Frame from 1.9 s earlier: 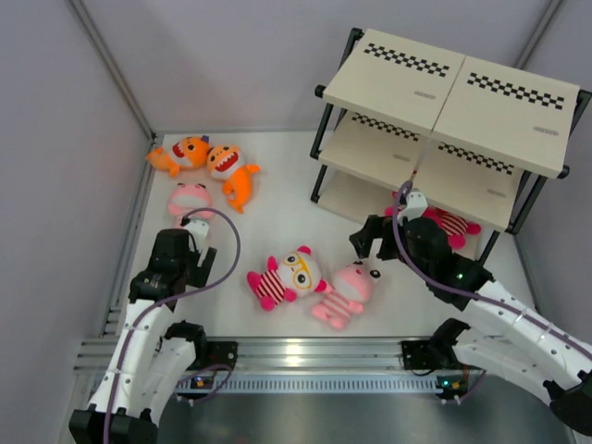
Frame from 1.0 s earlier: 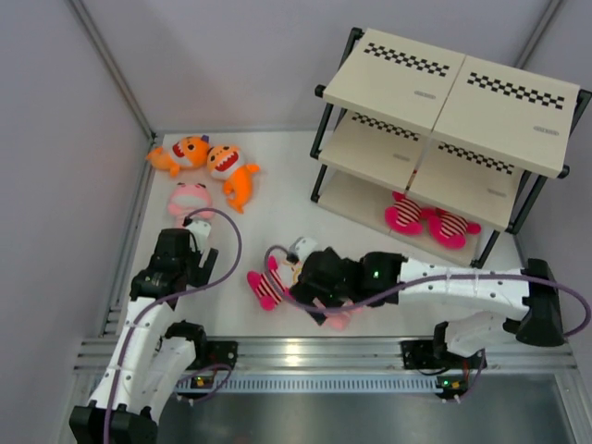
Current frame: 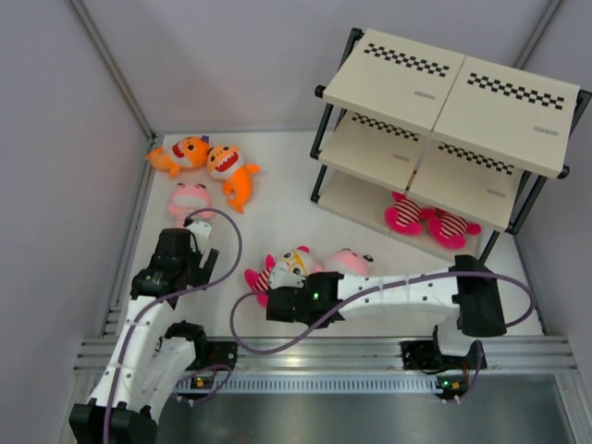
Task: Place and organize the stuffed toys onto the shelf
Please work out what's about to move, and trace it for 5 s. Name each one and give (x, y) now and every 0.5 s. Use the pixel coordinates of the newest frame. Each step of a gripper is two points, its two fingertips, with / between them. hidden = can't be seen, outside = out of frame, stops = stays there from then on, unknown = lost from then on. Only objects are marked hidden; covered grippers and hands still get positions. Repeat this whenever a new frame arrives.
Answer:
pink striped frog plush: (340, 279) (381, 109) (418, 21) (405, 46) (398, 52) stops
magenta and white plush with glasses: (283, 277) (285, 278) (287, 278) (287, 278) (287, 278) (287, 279) (291, 279) (311, 277) (337, 214) (353, 188) (358, 182)
robot's left gripper: (167, 264)/(200, 274) (167, 264)/(200, 275) (167, 264)/(200, 275) (167, 265)/(200, 275) (152, 248)/(185, 257) (124, 256)/(159, 259) (124, 261)/(159, 263) (128, 261)/(163, 264) (133, 263)/(168, 265) stops
robot's right gripper: (331, 294)/(331, 293) (336, 140)/(337, 139) (397, 53)/(400, 50) (377, 76)/(402, 45) (263, 163)/(295, 118) (247, 274)/(270, 246) (257, 302)/(273, 279) (286, 288)/(287, 287) (317, 229)/(317, 228) (335, 207)/(335, 205) (342, 217)/(340, 186)

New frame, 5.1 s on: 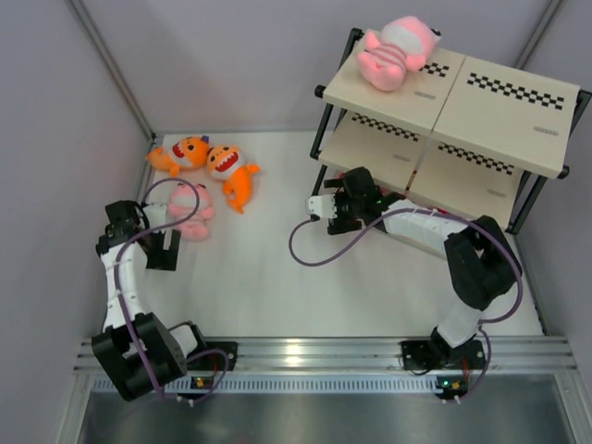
pink striped frog plush: (191, 211) (191, 211) (191, 211) (190, 181) (206, 181) (208, 185) (216, 189) (257, 178) (393, 34) (470, 65) (484, 73)
robot's left gripper: (139, 263)/(173, 267) (178, 222)/(206, 234) (185, 227)/(189, 228) (192, 210)/(193, 210) (207, 220)/(208, 220) (211, 223)/(211, 224) (211, 223)/(212, 223) (157, 192)/(197, 204) (127, 191)/(173, 198) (133, 193)/(178, 201) (133, 193)/(178, 202)
robot's right gripper: (343, 219)/(340, 188) (324, 208)/(326, 174) (306, 205)/(318, 165) (264, 237)/(275, 191) (216, 254)/(224, 217) (212, 242)/(220, 210) (219, 223)/(220, 221) (256, 199)/(256, 197) (405, 54)/(406, 52) (464, 94)/(465, 93) (475, 94)/(477, 92)

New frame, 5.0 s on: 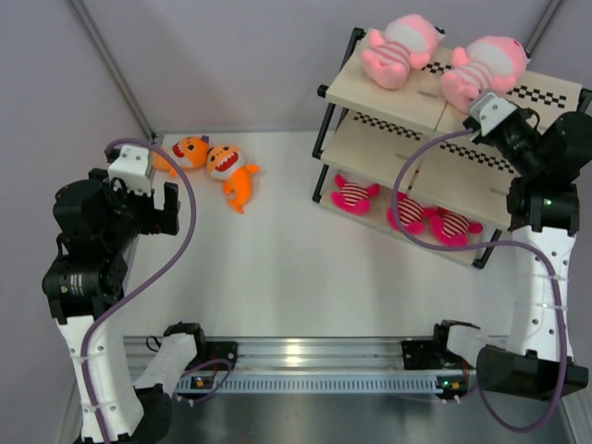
pink striped frog plush: (485, 73) (505, 78) stops
orange shark plush: (232, 175) (232, 175) (232, 175) (232, 174) (232, 173) (233, 181) (235, 211) (248, 218) (309, 210) (423, 177) (458, 175)
robot's left gripper: (133, 193)/(178, 202) (135, 195)/(179, 203) (161, 223)/(195, 233) (190, 182)/(220, 191) (206, 154)/(230, 159) (225, 170)/(225, 170) (219, 196)/(219, 196) (220, 203)/(220, 203) (204, 194)/(226, 200) (201, 197)/(223, 203) (198, 197)/(220, 203)
robot's right gripper: (475, 94)/(477, 92) (469, 104)/(508, 71) (459, 82)/(518, 35) (346, 107)/(382, 60) (300, 187)/(319, 140) (298, 218)/(316, 177) (256, 238)/(281, 218) (239, 245)/(243, 243) (292, 222)/(293, 222) (407, 196)/(408, 196) (442, 191)/(443, 191)

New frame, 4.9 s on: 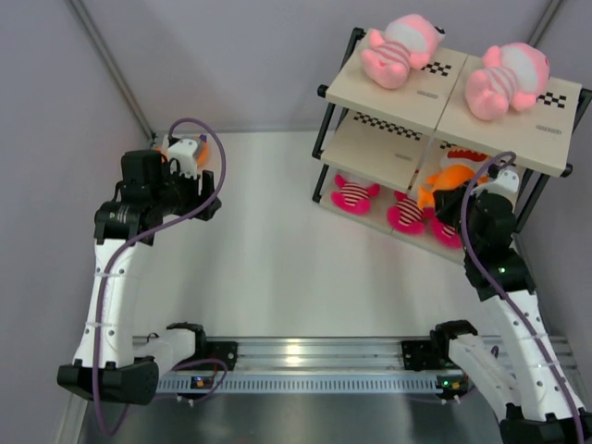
orange shark plush: (180, 155) (180, 155) (180, 155) (180, 155) (188, 155) (202, 155) (215, 155) (221, 153) (220, 147) (222, 144) (259, 174)
robot's left gripper: (198, 197)/(220, 203) (196, 197)/(219, 204) (204, 189)/(222, 199) (193, 142)/(214, 154) (189, 149)/(200, 156) (194, 165)/(195, 166) (211, 151)/(213, 150) (205, 146)/(206, 145) (207, 144)/(208, 143) (209, 144)/(210, 143) (175, 150)/(205, 136)
robot's right gripper: (440, 192)/(441, 192) (439, 190)/(460, 200) (445, 194)/(471, 204) (443, 200)/(473, 204) (443, 202)/(475, 203) (446, 196)/(482, 194) (427, 173)/(469, 155) (286, 205)/(311, 169) (233, 203)/(258, 175) (238, 166)/(243, 163) (248, 195)/(249, 194)

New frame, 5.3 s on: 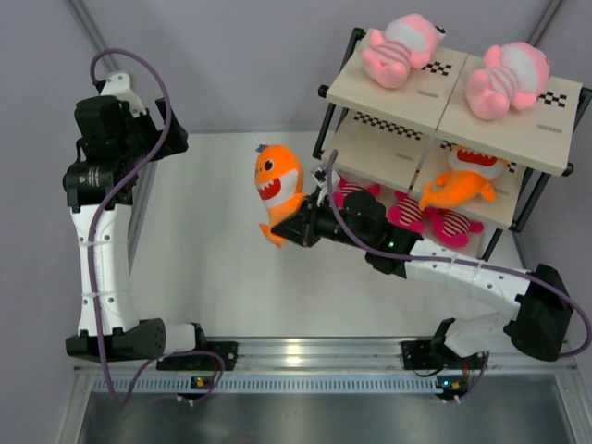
pink striped frog plush: (507, 80) (507, 80) (508, 76) (510, 70) stops
orange shark plush: (465, 175) (465, 175) (469, 170) (473, 164) stops
orange shark plush: (279, 190) (342, 176) (376, 157) (383, 146) (384, 146) (382, 153) (377, 157) (375, 156) (373, 157) (370, 162) (355, 190)
robot's left gripper: (147, 142)/(185, 133) (148, 147)/(187, 141) (154, 150)/(192, 146) (153, 150)/(191, 146) (264, 188)/(285, 217) (306, 170)/(303, 209) (335, 165)/(329, 201) (340, 174)/(337, 195) (347, 179)/(347, 179) (348, 181)/(348, 181) (334, 179)/(334, 179)
robot's right gripper: (274, 228)/(275, 227) (331, 204)/(332, 205) (351, 178)/(352, 179) (354, 160)/(355, 162) (356, 166)/(358, 167) (355, 178)/(357, 179) (353, 187)/(354, 188) (350, 187)/(351, 188) (352, 181)/(363, 186) (368, 200)/(392, 193) (398, 210)/(420, 180)

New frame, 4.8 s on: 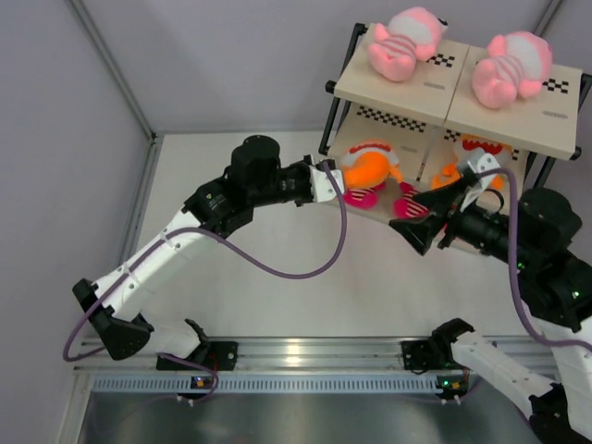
orange shark plush: (368, 166) (346, 198) (333, 210) (321, 229) (330, 218) (357, 187) (385, 140) (392, 137) stops
robot's left gripper: (339, 177)/(339, 177) (330, 183)/(330, 183) (328, 195)/(328, 195) (328, 208)/(328, 208) (328, 209)/(328, 209) (292, 150)/(310, 191) (268, 156)/(294, 190) (265, 157)/(291, 192) (265, 157)/(291, 192) (240, 195)/(265, 224) (187, 237)/(218, 253)
robot's right gripper: (390, 218)/(411, 195) (363, 205)/(379, 166) (344, 208)/(348, 165) (335, 216)/(335, 173) (332, 211)/(332, 207) (368, 167)/(369, 165) (379, 151)/(380, 150) (382, 149)/(385, 146) (371, 175)/(398, 148) (361, 231)/(386, 200) (357, 266)/(381, 246)

